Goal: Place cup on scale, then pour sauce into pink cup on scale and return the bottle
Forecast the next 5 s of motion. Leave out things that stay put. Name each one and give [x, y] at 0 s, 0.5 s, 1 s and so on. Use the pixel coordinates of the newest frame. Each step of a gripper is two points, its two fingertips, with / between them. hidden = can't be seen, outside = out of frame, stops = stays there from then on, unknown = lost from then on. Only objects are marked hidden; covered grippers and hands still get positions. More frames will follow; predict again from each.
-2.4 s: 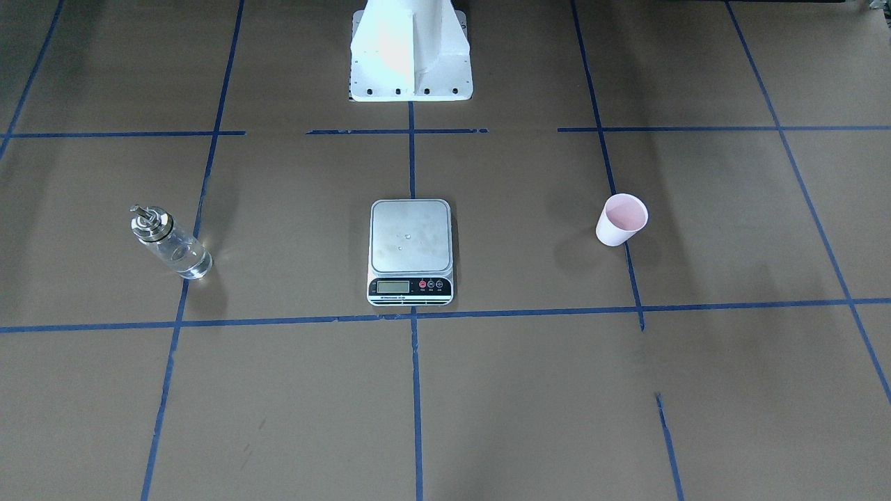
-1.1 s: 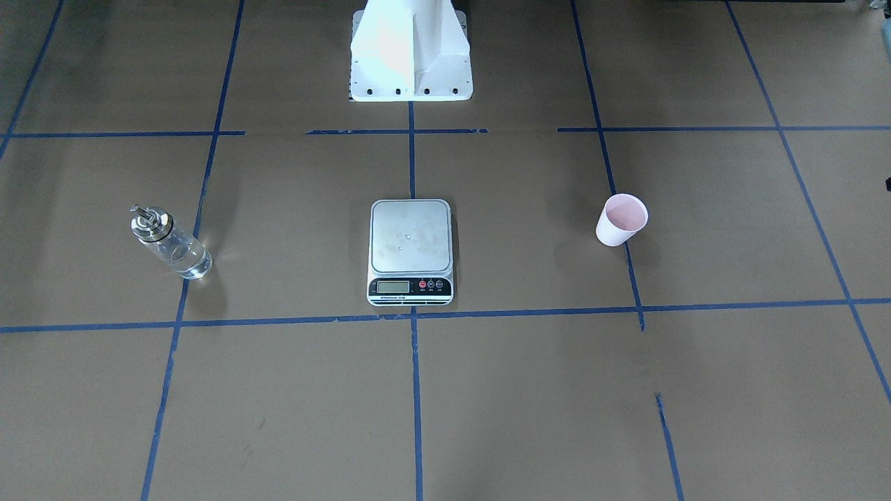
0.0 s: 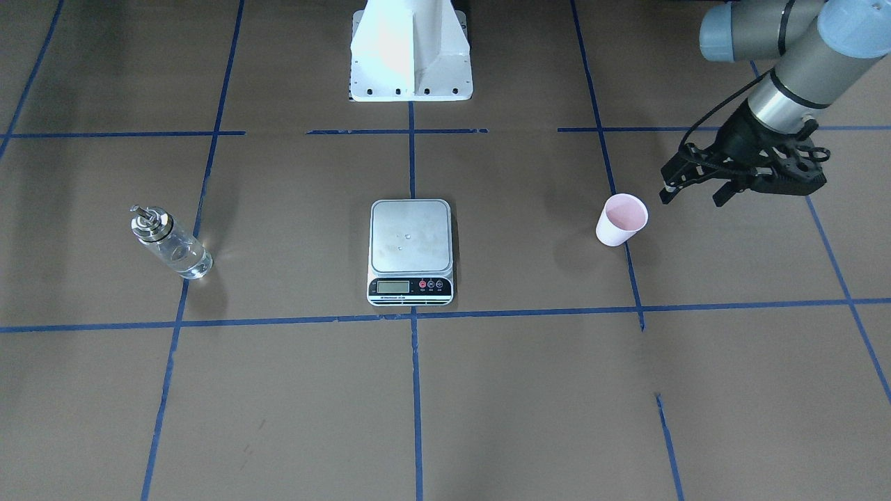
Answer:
pink cup: [621, 220] [621, 220] [621, 220] [621, 220] [621, 220] [621, 220] [621, 220] [618, 218] [615, 216] [599, 212] [564, 206]
robot's left gripper: [715, 208]/[666, 204] [690, 206]/[642, 208] [679, 211]/[633, 214] [674, 213]/[629, 217] [672, 214]/[626, 218] [666, 214]/[621, 217] [656, 218]/[612, 222] [651, 219]/[611, 222] [632, 221]/[625, 221] [627, 207]/[625, 207] [604, 190]/[602, 190]

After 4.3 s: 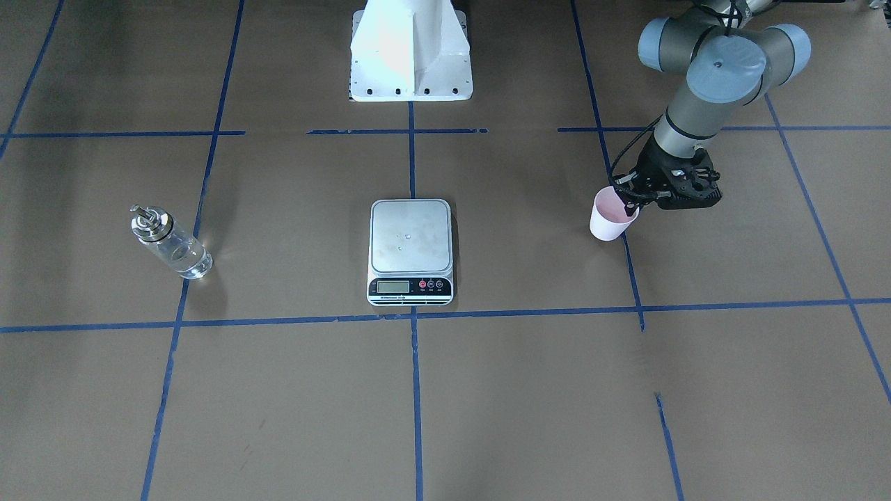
pink cup: [613, 214] [578, 209] [543, 203] [505, 199] [444, 206] [408, 211] stops
robot's left gripper: [628, 215]/[626, 216] [619, 193]/[617, 193] [579, 187]/[577, 188] [523, 197]/[521, 197] [449, 202]/[447, 203] [427, 205]/[425, 206] [426, 208]/[425, 208] [429, 210]/[427, 211] [436, 209]/[421, 213] [451, 197]/[407, 208] [505, 150]/[453, 151]

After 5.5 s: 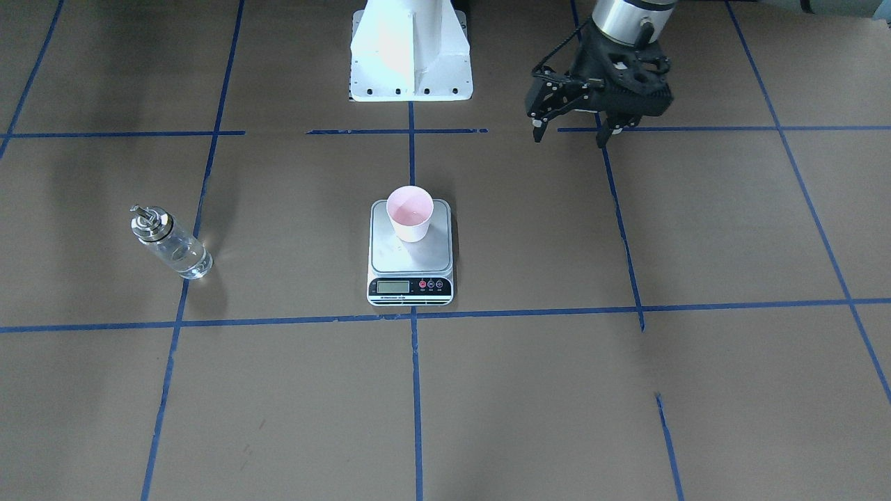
robot's left gripper: [593, 148]/[535, 142] [650, 151]/[590, 143] [658, 147]/[597, 139] [658, 148]/[598, 140] [659, 151]/[598, 143] [662, 154]/[603, 148] [662, 160]/[603, 155] stops
robot's right gripper: outside [50, 150]/outside [107, 93]/[48, 89] [132, 99]/[71, 92] [167, 120]/[105, 111] [180, 133]/[118, 122] [181, 151]/[123, 145] [183, 172]/[128, 169] [203, 193]/[150, 189] [189, 214]/[136, 207] [186, 224]/[133, 216]

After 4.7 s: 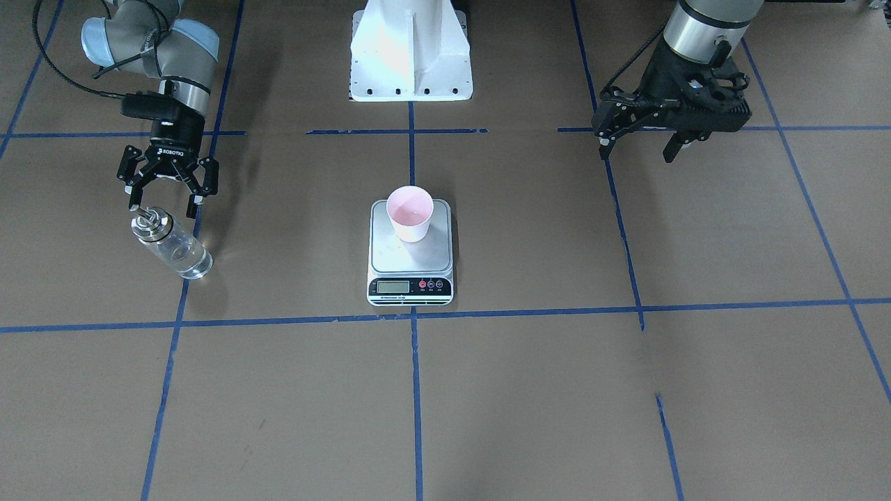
clear glass bottle with metal spout: [173, 244] [173, 244] [173, 244] [173, 244] [173, 244] [173, 244] [173, 244] [173, 246] [180, 239] [195, 226] [209, 212]
robot's right gripper: [188, 220]/[136, 212] [188, 226]/[136, 218] [198, 235]/[146, 227] [194, 241]/[142, 232] [201, 252]/[149, 242] [198, 260]/[146, 250] [198, 264]/[146, 254] [195, 269]/[149, 260] [195, 276]/[158, 270] [220, 267]/[179, 265] [237, 243]/[191, 243]

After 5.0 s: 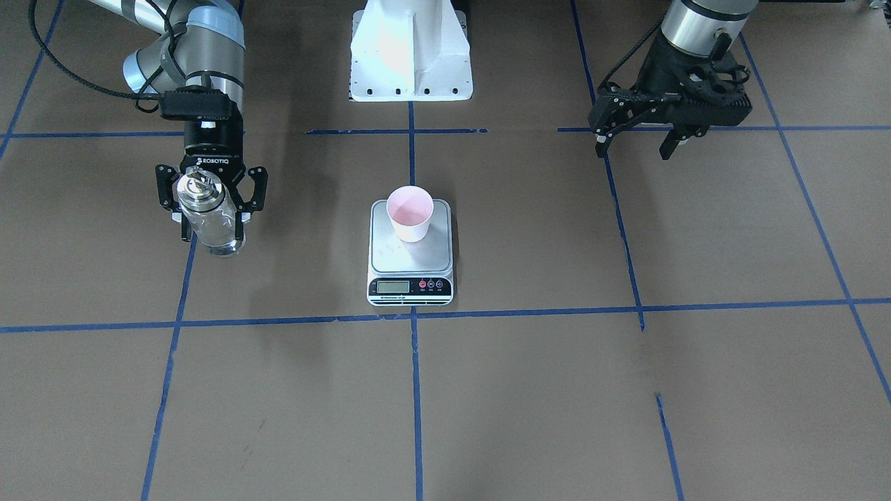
clear glass bottle with metal spout: [210, 212] [221, 203] [223, 202] [224, 201] [247, 195] [271, 189] [276, 189] [282, 188] [287, 195] stops
robot's left gripper: [658, 160]/[600, 157] [659, 160]/[600, 157] [662, 160]/[603, 157] [724, 171]/[659, 164] [841, 184]/[765, 175] outside/[843, 194] outside/[861, 201] outside/[864, 203] outside/[864, 206] outside/[865, 212] outside/[866, 214]
robot's right gripper: [238, 242]/[191, 242] [250, 231]/[202, 233] [244, 231]/[195, 229] [250, 229]/[204, 226] [260, 227]/[216, 224] [291, 216]/[253, 209] [290, 213]/[259, 200] [288, 216]/[265, 202] [301, 226]/[283, 211] [293, 229]/[278, 211] [288, 223]/[277, 201]

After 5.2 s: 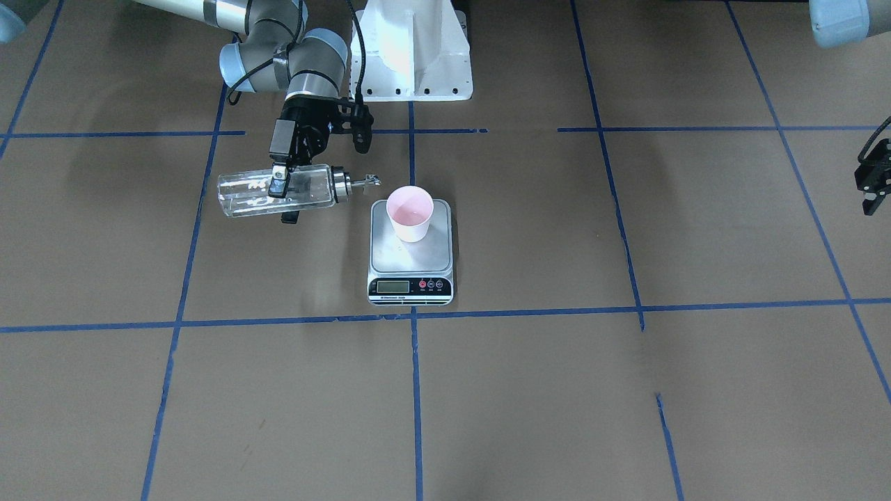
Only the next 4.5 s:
clear glass bottle with metal spout: [288, 191] [292, 189] [295, 186] [299, 186] [303, 185] [306, 184] [296, 187] [252, 199] [207, 211] [180, 218]
robot's left gripper: outside/[866, 215] outside/[868, 219] outside/[874, 221] outside/[875, 222] outside/[875, 222] outside/[875, 222] outside/[876, 222] outside/[880, 221] outside/[886, 220] outside
robot's right gripper: [288, 222]/[278, 199] [291, 220]/[283, 196] [295, 218]/[287, 194] [302, 217]/[290, 194] [310, 218]/[292, 196] [324, 218]/[296, 200] [321, 216]/[281, 203] [277, 233]/[230, 224] [224, 244]/[175, 239] [189, 252]/[144, 247]

